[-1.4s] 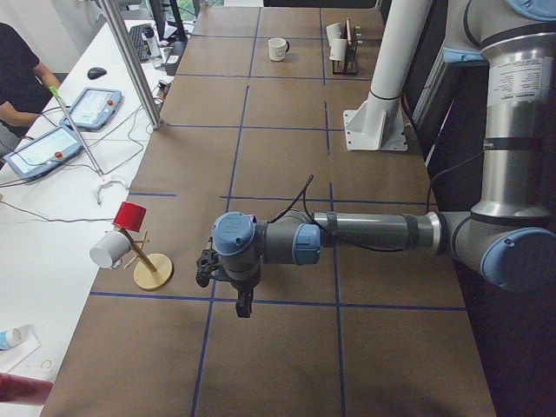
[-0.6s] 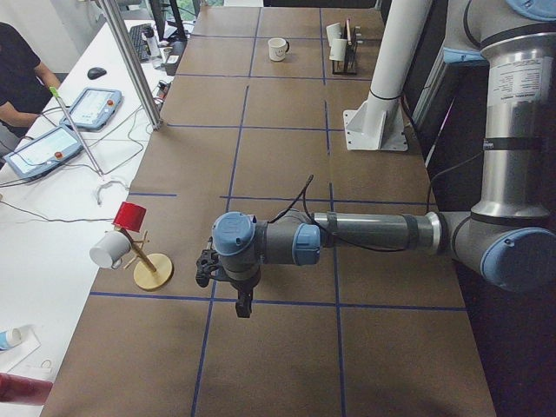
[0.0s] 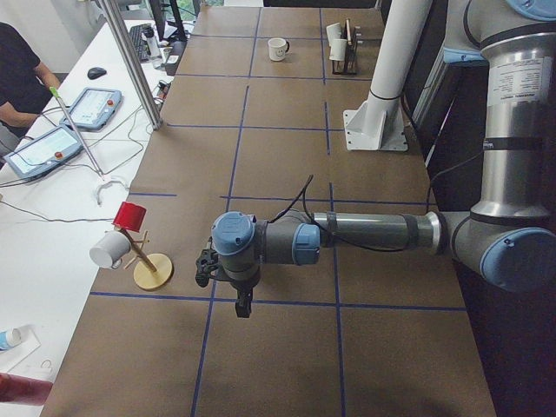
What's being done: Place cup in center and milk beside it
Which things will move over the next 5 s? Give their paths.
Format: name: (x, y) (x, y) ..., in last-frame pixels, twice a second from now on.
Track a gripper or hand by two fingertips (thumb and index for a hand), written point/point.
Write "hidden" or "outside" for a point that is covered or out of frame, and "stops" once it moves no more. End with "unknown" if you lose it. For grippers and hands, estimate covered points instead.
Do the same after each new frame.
white mug with black handle: (278, 49) (278, 49) (278, 49) (278, 49) (278, 49) (278, 49) (278, 49) (277, 48) (274, 44) (272, 42) (262, 65)
robot's left gripper: (248, 311)/(253, 279) (247, 310)/(252, 278) (246, 309)/(251, 277) (246, 309)/(251, 277) (246, 309)/(251, 277) (245, 308)/(251, 277) (245, 308)/(250, 277) (245, 307)/(250, 276) (244, 306)/(250, 274) (243, 302)/(249, 271) (242, 300)/(248, 268)
robot's right gripper: (274, 3)/outside (270, 0)/outside (270, 8)/(271, 2) (274, 24)/(276, 19) (276, 36)/(278, 30) (278, 44)/(280, 37) (279, 49)/(280, 42) (277, 50)/(278, 46) (277, 48)/(277, 47) (273, 40)/(274, 39) (266, 55)/(266, 54)

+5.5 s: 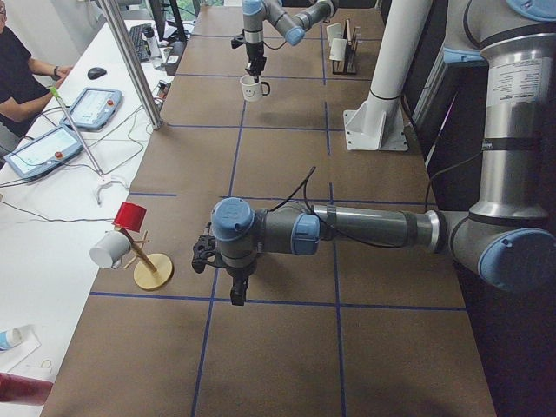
white mug with black handle: (253, 88) (251, 107) (253, 111) stops
robot's left gripper: (242, 299)/(248, 268) (242, 299)/(248, 268) (241, 298)/(247, 267) (241, 298)/(247, 267) (241, 298)/(247, 267) (234, 275)/(243, 245) (237, 236)/(244, 208) (241, 228)/(246, 203) (240, 232)/(245, 208) (235, 237)/(241, 213) (238, 238)/(244, 215)
robot's right gripper: (259, 85)/(259, 85) (257, 106)/(258, 105) (259, 109)/(260, 109) (261, 110)/(262, 109) (257, 109)/(267, 103) (256, 102)/(268, 94) (255, 82)/(265, 74) (256, 64)/(264, 57) (259, 50)/(266, 43) (260, 44)/(267, 37) (260, 41)/(266, 34)

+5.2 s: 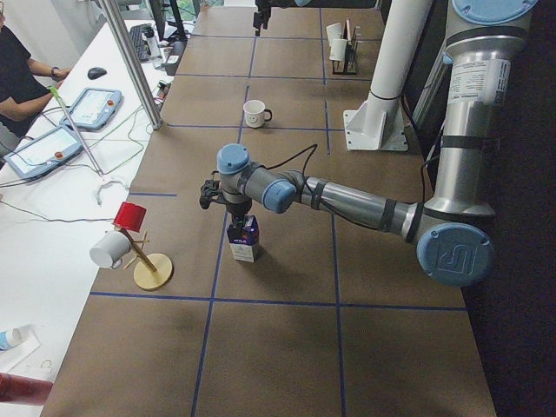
blue and white milk carton: (244, 239) (243, 224) (243, 209) (248, 172) (252, 138) (251, 125) (250, 116) stops
robot's left gripper: (239, 238)/(245, 215) (240, 232)/(242, 221) (240, 212)/(242, 202) (240, 156)/(241, 148) (250, 126)/(250, 119) (247, 113)/(246, 106) (248, 109)/(248, 103) (247, 110)/(246, 104) (247, 112)/(247, 99) (247, 110)/(247, 95) (251, 108)/(251, 92)
robot's right gripper: (259, 39)/(266, 33) (259, 36)/(266, 30) (259, 32)/(265, 26) (267, 18)/(269, 10) (278, 5)/outside stops

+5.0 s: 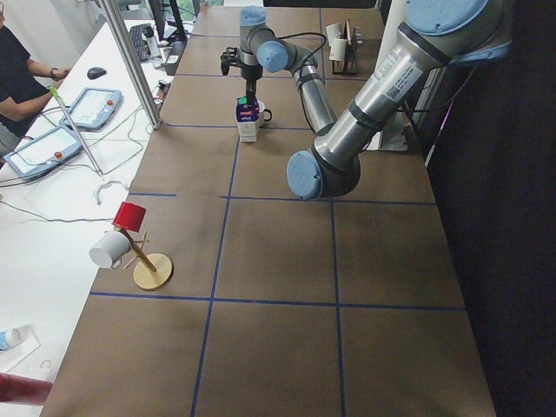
seated person's hand: (66, 76)/(72, 69) (66, 76)/(71, 69) (66, 76)/(72, 69) (66, 76)/(72, 69) (66, 76)/(72, 68) (66, 76)/(72, 68) (66, 76)/(72, 68) (66, 76)/(71, 70) (67, 75)/(72, 68) (71, 71)/(75, 64) (74, 66)/(79, 59)
robot's left gripper: (251, 111)/(252, 94) (250, 160)/(255, 142) (234, 229)/(245, 205) (227, 291)/(239, 262) (241, 309)/(250, 278) (244, 312)/(253, 280) (244, 316)/(251, 284) stops

